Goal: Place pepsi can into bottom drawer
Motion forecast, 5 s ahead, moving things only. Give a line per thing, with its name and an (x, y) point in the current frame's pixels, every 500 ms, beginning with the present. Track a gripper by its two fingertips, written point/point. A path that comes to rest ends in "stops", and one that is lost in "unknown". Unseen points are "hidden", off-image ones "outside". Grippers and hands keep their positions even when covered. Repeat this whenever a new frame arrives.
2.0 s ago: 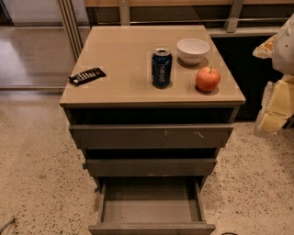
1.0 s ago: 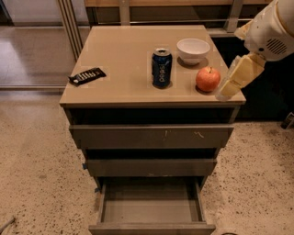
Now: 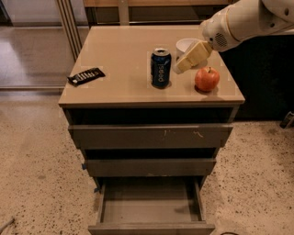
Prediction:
blue pepsi can: (161, 68) (161, 68) (161, 68) (161, 68) (161, 68) (161, 68) (162, 66) (165, 69) (168, 68) (171, 69) (175, 80)
yellow two-finger gripper: (176, 70)/(198, 28) (166, 74)/(191, 32) (156, 78)/(180, 39) (153, 82)/(176, 43) (151, 83)/(174, 46) (152, 77)/(162, 55) (153, 73)/(158, 58) (157, 76)/(162, 60) (161, 76)/(167, 56) (166, 78)/(171, 55) (169, 90)/(174, 65)

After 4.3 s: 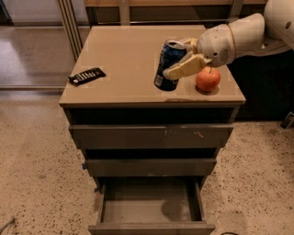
blue pepsi can: (170, 66) (174, 76) (178, 87) (179, 110) (172, 151) (170, 175) (168, 179) (163, 193) stops
yellow two-finger gripper: (164, 74)/(170, 51) (168, 86)/(173, 62) (171, 98)/(176, 72) (172, 121)/(177, 95) (168, 162)/(171, 138) (166, 185)/(168, 164) (164, 189)/(167, 168) (160, 203)/(161, 182) (158, 202)/(158, 181) (159, 203)/(159, 181) (162, 203)/(160, 181)

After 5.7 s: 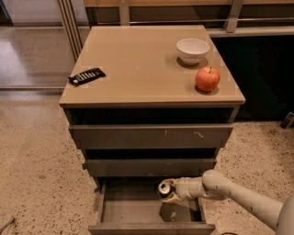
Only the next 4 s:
blue pepsi can: (165, 191) (167, 194) (166, 195) (164, 200) (163, 204) (164, 207) (164, 207) (163, 207) (162, 205)
yellow two-finger gripper: (162, 201)/(162, 182) (163, 203)/(164, 184) (163, 203)/(163, 185) (161, 208)/(161, 191) (160, 212)/(160, 194) (160, 214)/(160, 197) (160, 215)/(160, 197) (160, 215)/(160, 196) (158, 216)/(158, 193)

